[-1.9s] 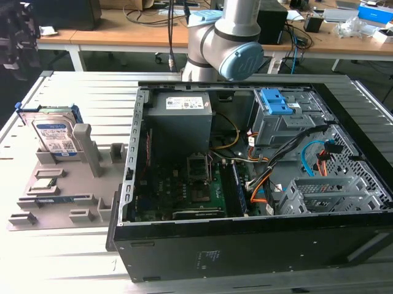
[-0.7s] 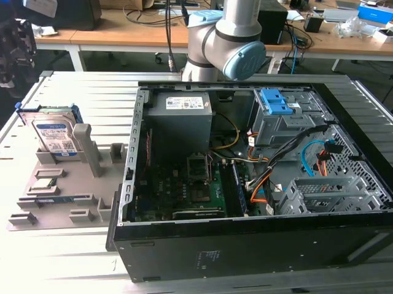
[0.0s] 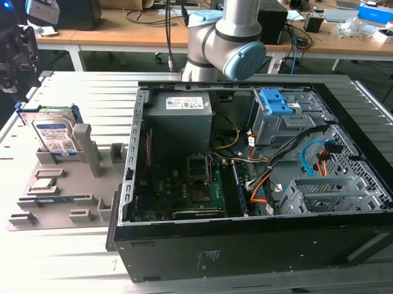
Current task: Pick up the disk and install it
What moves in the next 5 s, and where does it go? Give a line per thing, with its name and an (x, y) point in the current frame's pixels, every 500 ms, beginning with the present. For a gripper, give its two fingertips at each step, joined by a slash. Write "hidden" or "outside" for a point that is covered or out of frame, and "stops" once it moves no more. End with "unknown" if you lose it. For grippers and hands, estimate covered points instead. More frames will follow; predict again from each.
black two-finger gripper: (22, 101)/(37, 86) (24, 104)/(39, 88) (25, 106)/(40, 91) (27, 109)/(41, 94) (29, 113)/(42, 97) (32, 117)/(44, 102) (35, 122)/(46, 107) (38, 126)/(48, 111) (40, 130)/(50, 115) (41, 131)/(50, 116) (42, 132)/(51, 117)

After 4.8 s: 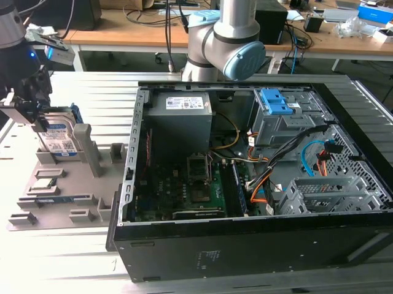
hard disk in blue caddy: (55, 134) (55, 134) (55, 134) (55, 134) (56, 133) (56, 133) (56, 133) (55, 132) (55, 130) (54, 127) (53, 124)
black two-finger gripper: (42, 132)/(51, 117) (43, 133)/(52, 118) (43, 134)/(52, 119) (43, 134)/(52, 120) (45, 132)/(50, 123) (45, 132)/(50, 123) (45, 132)/(50, 123) (44, 131)/(49, 122) (44, 130)/(48, 121) (42, 127)/(47, 118) (40, 124)/(46, 115)

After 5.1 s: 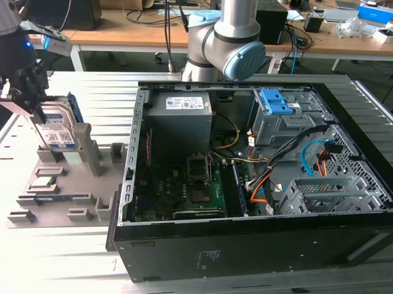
hard disk in blue caddy: (53, 124) (51, 120) (50, 116) (49, 112) (47, 108) (45, 103) (44, 97) (42, 92) (40, 86) (38, 81) (36, 75)
black two-finger gripper: (40, 123)/(45, 114) (38, 118)/(43, 109) (35, 114)/(41, 105) (34, 110)/(39, 101) (32, 106)/(37, 98) (29, 101)/(34, 92) (26, 95)/(32, 86) (23, 88)/(29, 80) (20, 82)/(26, 75) (17, 76)/(24, 69) (14, 71)/(21, 64)

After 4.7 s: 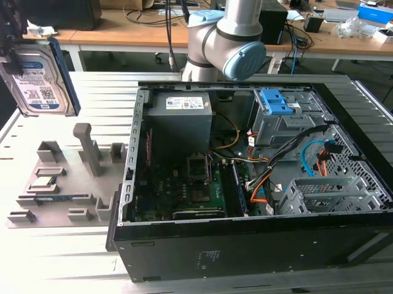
hard disk in blue caddy: (37, 78) (35, 73) (33, 68) (31, 63) (29, 59) (28, 55) (26, 50) (23, 44) (20, 37) (18, 30) (15, 24)
black two-finger gripper: (16, 74)/(23, 67) (13, 69)/(20, 62) (11, 64)/(18, 56) (8, 59)/(15, 51) (6, 54)/(13, 47) (3, 49)/(11, 42) (1, 44)/(9, 37) outside outside outside outside

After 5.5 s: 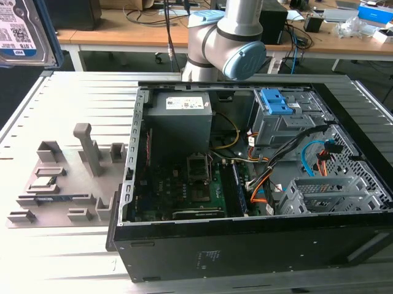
hard disk in blue caddy: (12, 17) (10, 12) (9, 10) (19, 10) (30, 10) (42, 10) (55, 10) (66, 10) (76, 10) (87, 10) (99, 10)

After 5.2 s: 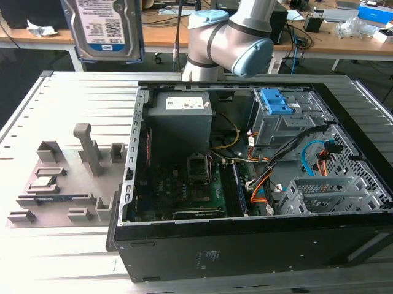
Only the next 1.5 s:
hard disk in blue caddy: (104, 10) (124, 10) (141, 11) (157, 11)

